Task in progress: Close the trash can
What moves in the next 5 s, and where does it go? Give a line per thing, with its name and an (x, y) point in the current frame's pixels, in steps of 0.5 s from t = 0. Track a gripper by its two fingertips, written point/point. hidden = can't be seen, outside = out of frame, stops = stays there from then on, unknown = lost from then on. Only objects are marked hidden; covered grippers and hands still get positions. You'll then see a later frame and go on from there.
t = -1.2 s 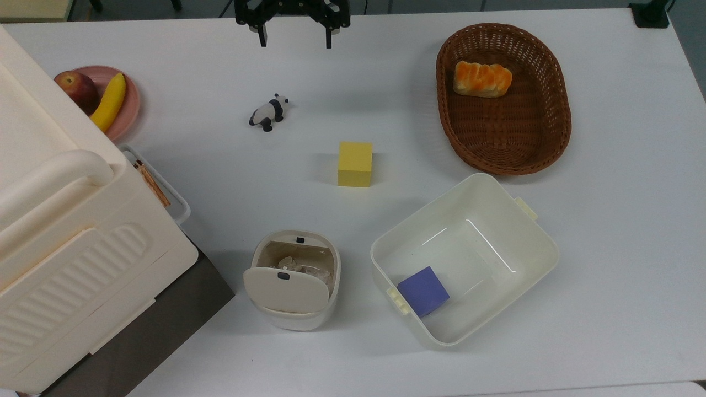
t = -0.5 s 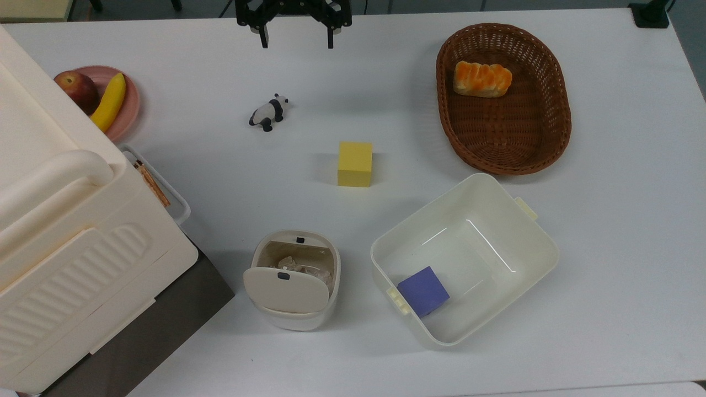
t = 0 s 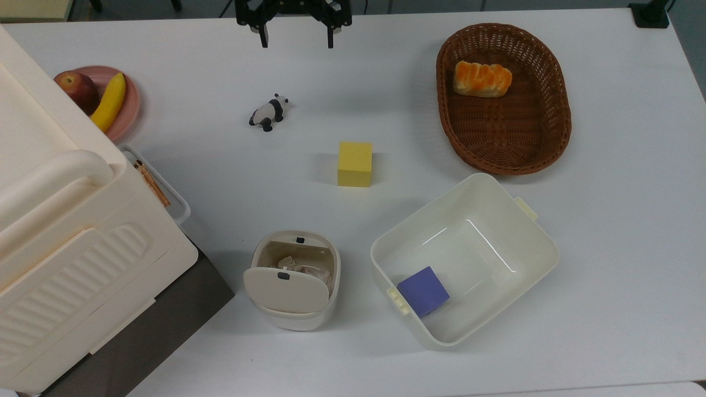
gripper: (268, 45)/(328, 45) (275, 55)/(314, 55) (296, 83)/(296, 83) (280, 181)/(280, 181) (279, 248)/(280, 248) (267, 266)/(268, 266) (270, 283)/(270, 283) (263, 289)/(263, 289) (255, 277)/(255, 277) (262, 274)/(262, 274) (266, 273)/(267, 273)

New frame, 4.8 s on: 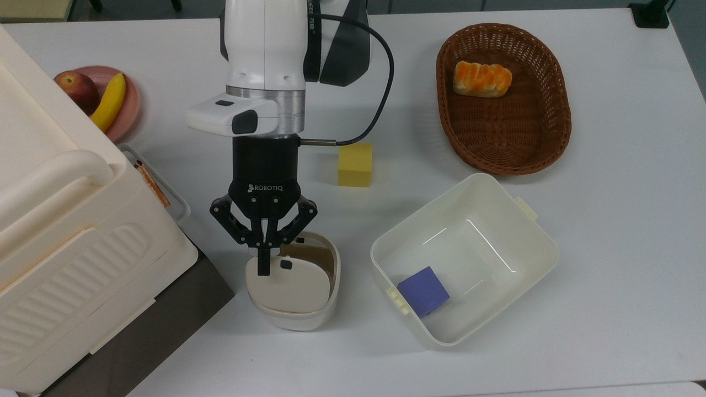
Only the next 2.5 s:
gripper: (263, 274)/(264, 274) (271, 263)/(272, 263) (283, 244)/(284, 244) (287, 248)/(287, 248) (273, 212)/(277, 212) (266, 48)/(310, 46)

